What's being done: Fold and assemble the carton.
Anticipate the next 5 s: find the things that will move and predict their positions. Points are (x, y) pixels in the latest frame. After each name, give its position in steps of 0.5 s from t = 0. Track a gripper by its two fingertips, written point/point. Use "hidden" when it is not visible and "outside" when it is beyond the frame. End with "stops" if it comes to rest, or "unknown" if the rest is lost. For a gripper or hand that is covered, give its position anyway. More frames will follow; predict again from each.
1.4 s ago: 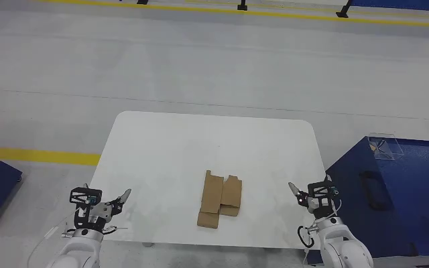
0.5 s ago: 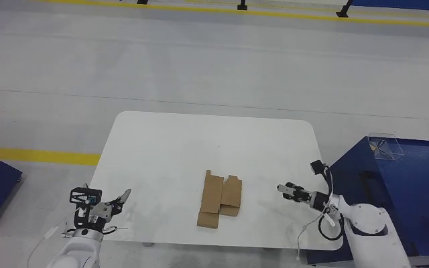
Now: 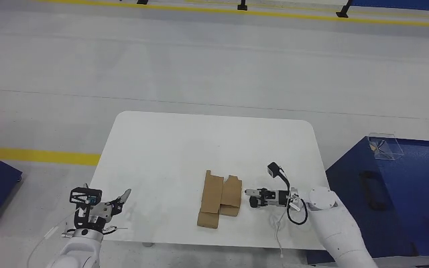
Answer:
brown cardboard carton: (219, 198) (216, 189) (213, 179) (211, 168) (220, 159) (225, 157) (225, 157) (255, 150) (244, 132) (243, 111) (251, 129)
robot's right gripper: (246, 191)/(250, 200) (233, 193)/(238, 198) (228, 193)/(228, 193) (224, 165)/(224, 166) (243, 159)/(243, 159) (244, 158)/(244, 158) (244, 158)/(244, 158) (272, 140)/(271, 141) (246, 136)/(246, 137) (242, 125)/(242, 125) (276, 127)/(275, 127)

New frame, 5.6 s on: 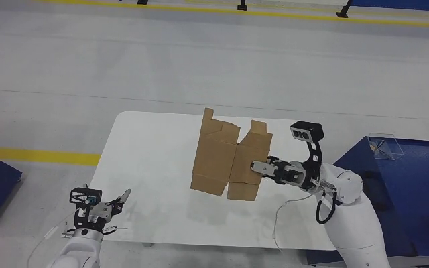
brown cardboard carton: (231, 157) (239, 145) (248, 138) (257, 131) (261, 131) (259, 142) (292, 120) (261, 153) (256, 152) (329, 118) (240, 151)
robot's right gripper: (250, 165)/(250, 164) (262, 156)/(261, 156) (321, 123)/(322, 122) (301, 130)/(302, 129) (270, 157)/(270, 157) (278, 156)/(279, 156) (326, 138)/(326, 137) (271, 170)/(270, 170) (272, 172)/(272, 172) (337, 124)/(336, 124) (250, 163)/(250, 163)

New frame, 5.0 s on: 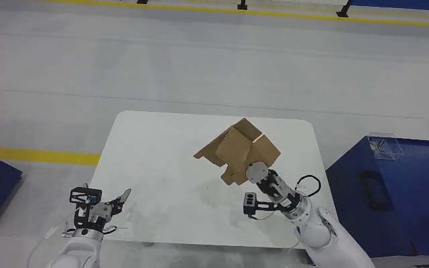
brown cardboard carton: (240, 151) (257, 123) (312, 108) (255, 159) (248, 163) (260, 154) (261, 156) (245, 183) (264, 173) (240, 182) (229, 188)
robot's right gripper: (250, 163)/(250, 163) (268, 136)/(268, 136) (343, 125)/(342, 125) (272, 171)/(272, 170) (259, 176)/(258, 176) (281, 169)/(281, 168) (275, 168)/(275, 168) (251, 200)/(251, 200) (281, 189)/(281, 189) (248, 192)/(248, 192) (244, 195)/(244, 195)

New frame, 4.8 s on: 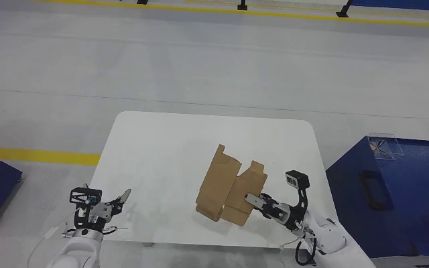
brown cardboard carton: (231, 188) (225, 189) (208, 210) (201, 219) (200, 212) (202, 181) (214, 172) (224, 170) (233, 169) (238, 170) (239, 172)
robot's left gripper: (87, 186)/(131, 191) (108, 177)/(138, 175) (172, 204)/(173, 204) (189, 218)/(191, 218) (193, 219)/(193, 219) (195, 179)/(195, 179) (204, 169)/(204, 169) (206, 173)/(206, 173) (199, 167)/(185, 161) (164, 159)/(124, 149) (164, 159)/(124, 149)
robot's right gripper: (244, 195)/(244, 195) (242, 192)/(242, 192) (223, 212)/(223, 212) (215, 221)/(215, 221) (218, 222)/(213, 222) (260, 200)/(235, 180) (246, 201)/(234, 175) (218, 203)/(214, 185) (222, 184)/(222, 184) (246, 180)/(246, 180) (245, 181)/(245, 181)

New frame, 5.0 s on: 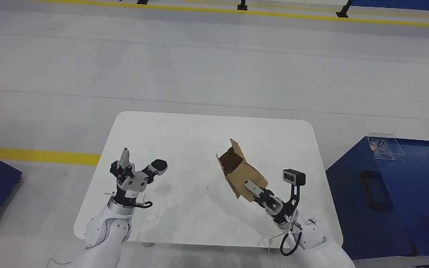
brown cardboard carton: (239, 172) (205, 204) (195, 219) (197, 215) (201, 211) (208, 202) (214, 204) (213, 208) (209, 211) (203, 210) (198, 204)
robot's left gripper: (164, 159)/(124, 149) (160, 157)/(128, 149) (193, 183)/(191, 178) (195, 185)/(193, 177) (194, 184)/(196, 178) (174, 174)/(180, 171) (167, 191)/(192, 197) (175, 197)/(202, 205) (187, 204)/(205, 208) (201, 208)/(201, 208) (193, 195)/(194, 195)
robot's right gripper: (245, 181)/(245, 181) (215, 212)/(214, 212) (205, 238)/(205, 238) (207, 225)/(207, 225) (207, 223)/(207, 223) (218, 213)/(218, 213) (227, 210)/(227, 210) (223, 215)/(223, 214) (220, 220)/(220, 220) (220, 217)/(220, 217) (230, 214)/(232, 198)

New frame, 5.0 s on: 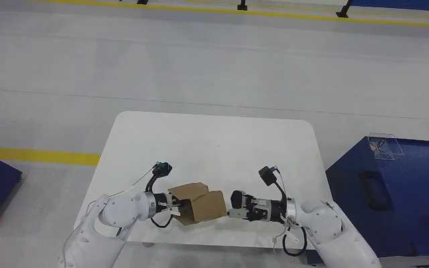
brown cardboard carton: (198, 204) (198, 189) (203, 182) (209, 182) (211, 183) (213, 184) (214, 184) (214, 181) (215, 185) (216, 189) (216, 194)
robot's left gripper: (193, 195)/(194, 195) (194, 198)/(195, 198) (213, 195)/(213, 195) (214, 190)/(214, 190) (222, 199)/(222, 199) (223, 199)/(223, 198) (224, 198)/(224, 198) (222, 194)/(222, 193) (224, 196)/(224, 196) (225, 205)/(225, 204) (226, 209)/(226, 209)
robot's right gripper: (230, 214)/(232, 198) (232, 213)/(234, 195) (251, 203)/(257, 187) (263, 183)/(271, 172) (239, 190)/(257, 180) (229, 199)/(247, 188) (229, 198)/(245, 187) (236, 199)/(251, 185) (232, 200)/(247, 186) (236, 194)/(253, 182) (229, 192)/(248, 180)

